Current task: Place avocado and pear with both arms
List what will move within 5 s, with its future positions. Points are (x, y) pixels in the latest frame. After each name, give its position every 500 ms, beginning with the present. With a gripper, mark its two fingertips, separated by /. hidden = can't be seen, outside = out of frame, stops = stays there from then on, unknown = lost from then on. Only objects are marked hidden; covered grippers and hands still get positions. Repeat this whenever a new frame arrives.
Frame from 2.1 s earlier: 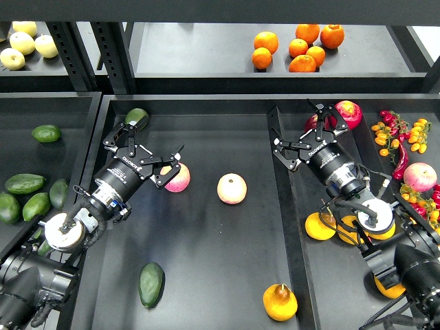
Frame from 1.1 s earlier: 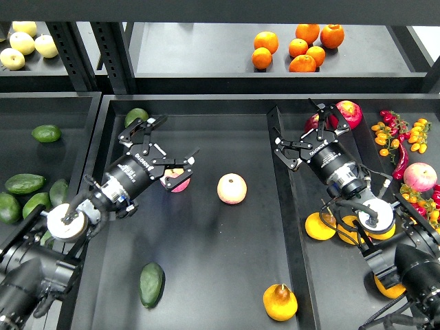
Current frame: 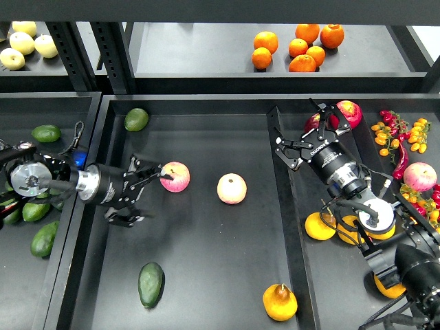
dark green avocado: (151, 285) (151, 285) (151, 285) (151, 285) (151, 285) (150, 285) (148, 286) (157, 281) (166, 264) (128, 215) (80, 200)
robot's left gripper: (172, 177)/(157, 212) (156, 212)/(130, 238) (149, 238)/(121, 262) (151, 253)/(121, 274) (151, 268)/(119, 287) (154, 274)/(122, 292) (151, 280)/(127, 292) (154, 279)/(145, 283) (166, 249)/(164, 251) (113, 205)/(111, 207) (67, 201)/(66, 204)

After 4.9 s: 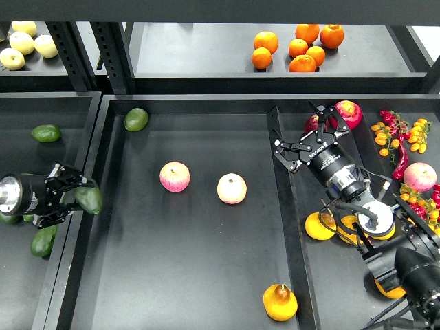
dark green avocado: (87, 197) (51, 214) (21, 232) (16, 241) (15, 247) (16, 250) (17, 254) (19, 259) stops
robot's left gripper: (75, 200)/(74, 202) (40, 214)/(38, 217) (19, 234)/(17, 238) (10, 245)/(8, 249) (9, 253)/(7, 259) (12, 253)/(9, 264) (14, 245)/(5, 274) (17, 241)/(4, 279) (43, 181)/(44, 218) (86, 150)/(97, 186) (154, 125)/(177, 160)

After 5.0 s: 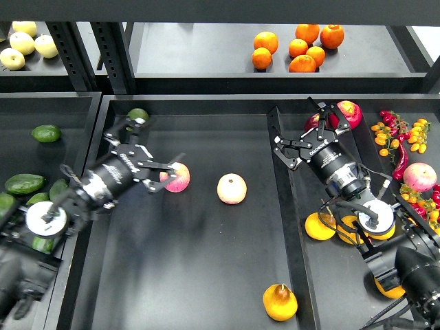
robot's left gripper: (160, 125)/(184, 159) (177, 131)/(203, 164) (161, 119)/(193, 147) (158, 123)/(190, 149) (160, 126)/(192, 152) (164, 129)/(195, 156) (164, 131)/(195, 157) stops
robot's right gripper: (316, 105)/(283, 129) (318, 106)/(285, 129) (304, 124)/(275, 149) (261, 113)/(242, 150) (275, 143)/(272, 182) (288, 198)/(303, 231) (290, 232)/(311, 263) (280, 254)/(303, 284) (277, 262)/(300, 292) (274, 268)/(295, 295) (278, 277)/(290, 293)

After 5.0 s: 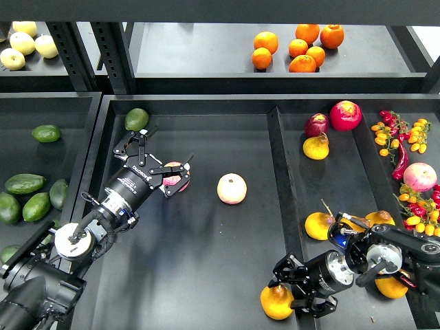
yellow pear: (277, 302) (278, 306) (279, 275) (308, 246) (348, 269) (347, 284) stops
robot's right gripper: (278, 277)/(290, 293) (278, 281)/(282, 286) (276, 254)/(278, 259) (307, 220)/(309, 225) (351, 250)/(353, 255) (348, 260)/(352, 271) (348, 248)/(360, 283) (351, 234)/(359, 272) (364, 187)/(359, 225) (324, 153)/(305, 187) (295, 130)/(268, 160)

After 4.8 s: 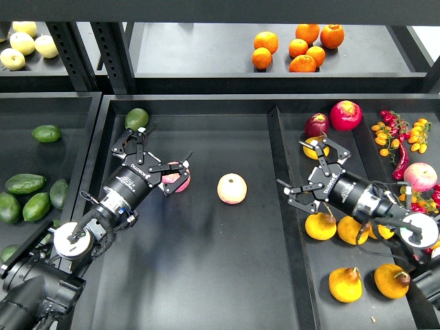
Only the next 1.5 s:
robot's right gripper: (307, 143)/(285, 176) (287, 134)/(259, 160) (306, 134)/(276, 157) unknown

